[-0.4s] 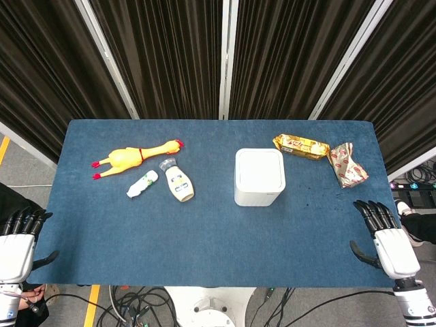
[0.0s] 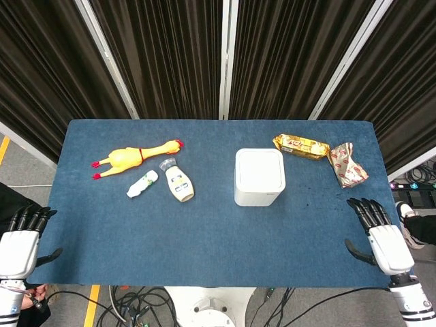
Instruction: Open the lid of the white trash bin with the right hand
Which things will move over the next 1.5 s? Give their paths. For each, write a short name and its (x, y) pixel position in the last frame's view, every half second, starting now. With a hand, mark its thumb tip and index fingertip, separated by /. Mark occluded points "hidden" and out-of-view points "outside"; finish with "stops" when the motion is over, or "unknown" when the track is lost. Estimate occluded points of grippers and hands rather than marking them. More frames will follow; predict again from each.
white trash bin lid: (260, 170) (260, 170) (256, 169) (262, 148)
right robot hand: (346, 240)/(348, 200) (305, 216)/(294, 181) (267, 204)/(254, 185) (296, 196)/(290, 159)

